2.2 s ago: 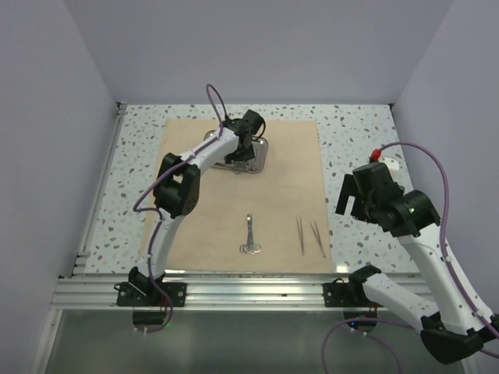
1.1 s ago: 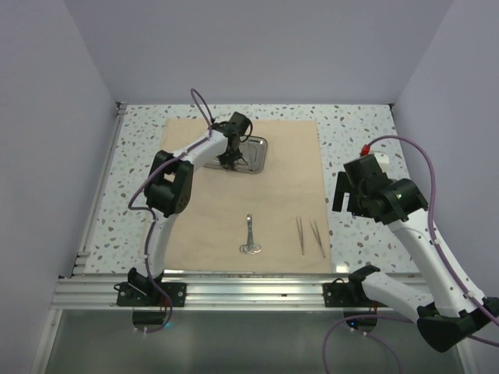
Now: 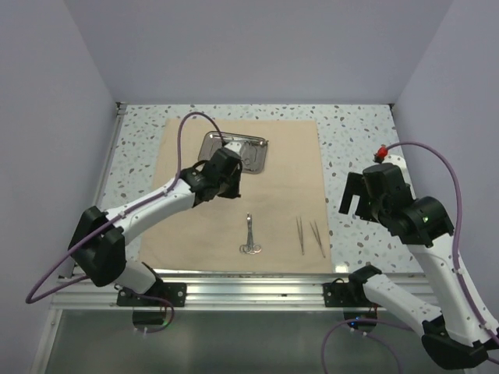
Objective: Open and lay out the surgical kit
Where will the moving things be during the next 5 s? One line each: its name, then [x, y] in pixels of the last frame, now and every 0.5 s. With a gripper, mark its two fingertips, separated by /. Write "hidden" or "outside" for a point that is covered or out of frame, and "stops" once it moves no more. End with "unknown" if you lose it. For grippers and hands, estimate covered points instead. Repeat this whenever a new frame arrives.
steel surgical scissors: [239, 158] [239, 158] [239, 158] [239, 158] [237, 158] [236, 157] [234, 148] [241, 133] [223, 147] [221, 153] [222, 159]
robot's left gripper: [237, 189]/[237, 189] [233, 161]/[246, 161] [229, 144]/[239, 144] [231, 143]/[240, 142] [231, 139]/[234, 139] [235, 138]/[235, 138] [234, 135]/[234, 135] [232, 125]/[232, 125] [224, 149]/[224, 149] [209, 152]/[217, 151] [216, 148]/[223, 147]

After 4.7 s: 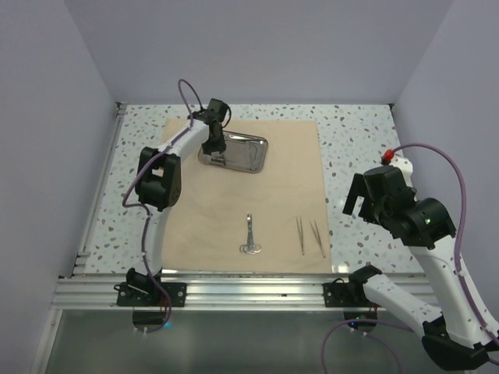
steel surgical scissors: [219, 158] [224, 160] [228, 161] [227, 160] [229, 147] [232, 136] [234, 159] [230, 191] [230, 203] hidden hidden
robot's left gripper: [212, 153]/[220, 152] [218, 156]/[226, 155] [225, 163]/[230, 162] [223, 162]/[224, 162] [222, 160]/[222, 160] [225, 150]/[225, 150] [240, 180]/[240, 180] [217, 206]/[217, 206] [218, 218]/[218, 218] [222, 219]/[222, 219] [223, 218]/[223, 218]
robot's right gripper: [350, 204]/[383, 213] [346, 203]/[379, 211] [346, 204]/[380, 211] [347, 204]/[380, 211] [345, 200]/[379, 206] [323, 180]/[355, 178] [283, 222]/[301, 197] [277, 228]/[292, 195] [258, 218]/[271, 183] [226, 215]/[236, 180] [222, 216]/[231, 179]

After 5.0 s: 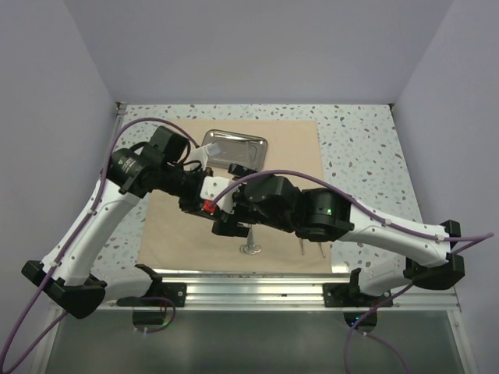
steel surgical scissors: hidden hidden hidden hidden hidden hidden [242, 216] [245, 225] [249, 236] stops
robot's left gripper: [223, 218]/[223, 218] [225, 217]/[225, 217] [227, 216]/[227, 216] [227, 216]/[227, 216] [229, 211]/[229, 211] [218, 198]/[239, 197] [165, 139]/[195, 128] [150, 144]/[181, 132] [153, 139]/[184, 127] [189, 131]/[215, 126] [232, 137]/[253, 136]
robot's right gripper: [223, 216]/[232, 180] [229, 227]/[237, 190] [217, 227]/[223, 191] [225, 222]/[231, 189] [235, 208]/[236, 204] [242, 203]/[242, 203] [255, 200]/[255, 200] [238, 224]/[238, 224] [237, 226]/[256, 223] [272, 184]/[301, 179] [314, 191]/[347, 190]

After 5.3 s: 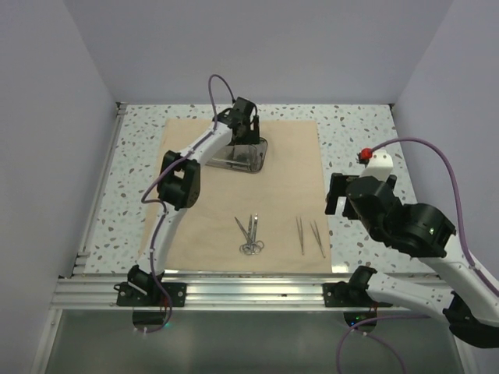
steel instrument tray: [233, 151] [233, 151] [234, 150] [235, 147] [238, 143] [249, 144] [254, 149] stops
steel tweezers: hidden hidden [247, 152] [246, 150] [248, 144] [249, 132] [241, 143] [264, 177] [305, 236] [308, 241] [309, 242]
thin steel scalpel handle: hidden hidden [250, 154] [249, 152] [250, 145] [258, 141] [263, 141] hidden [261, 142] stops
robot's left gripper: [236, 144]/[256, 143] [234, 140]/[255, 140] [222, 136]/[237, 139] [215, 130]/[236, 135] [229, 126]/[249, 132] [241, 134]/[241, 134] [236, 151]/[236, 151] [265, 173]/[265, 173] [306, 235]/[306, 235] [282, 218]/[307, 212] [224, 169]/[244, 160]
robot's right gripper: [328, 195]/[362, 195] [323, 194]/[358, 193] [317, 191]/[351, 190] [314, 191]/[348, 190] [313, 193]/[346, 194] [305, 191]/[338, 192] [312, 194]/[344, 195] [321, 191]/[354, 194] [352, 198]/[381, 201] [357, 199]/[386, 202] [338, 190]/[371, 194]

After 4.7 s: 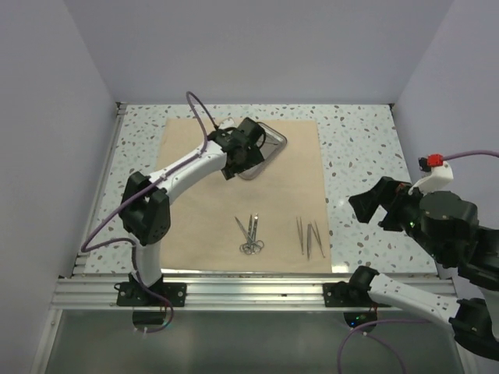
steel instrument tray: [253, 150] [253, 150] [258, 152] [260, 160] [256, 163] stops
thin steel scalpel handle: [261, 142] [261, 142] [267, 144] [273, 158] [271, 162] [270, 162] [270, 162] [271, 163] [275, 163] [274, 162] [265, 160]
robot's left gripper: [236, 175]/[257, 164] [222, 172]/[240, 165] [231, 168]/[233, 167] [226, 163]/[226, 163] [205, 163]/[226, 164] [191, 163]/[217, 161] [182, 171]/[209, 167] [179, 176]/[206, 173] [177, 183]/[204, 179] stops
robot's right gripper: [350, 196]/[380, 200] [333, 187]/[367, 192] [337, 187]/[370, 192] [324, 180]/[358, 181] [263, 164]/[291, 159] [256, 141]/[275, 141] [260, 144]/[275, 144] [262, 149]/[275, 150] [263, 152]/[273, 152] [270, 153]/[270, 153] [268, 152]/[268, 152]

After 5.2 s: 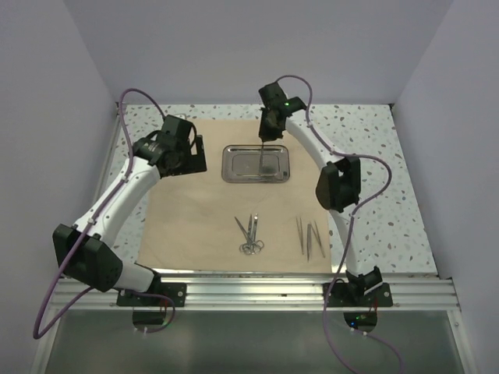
thin steel scalpel handle: [262, 157] [232, 190] [217, 233] stops
robot's left gripper: [173, 172]/[201, 168] [156, 152]/[187, 146] [141, 152]/[174, 145] [181, 147]/[210, 144] [254, 142]/[276, 144] [269, 161]/[290, 165] [261, 161]/[281, 166] [264, 163]/[276, 167] [262, 171]/[268, 173] [256, 177]/[262, 179] [261, 175]/[267, 176]
robot's right gripper: [264, 140]/[264, 140] [237, 170]/[237, 170] [213, 201]/[213, 201] [244, 161]/[270, 168] [300, 164]/[331, 172] [332, 179]/[366, 188] [343, 184]/[378, 193] [349, 186]/[385, 193] stops

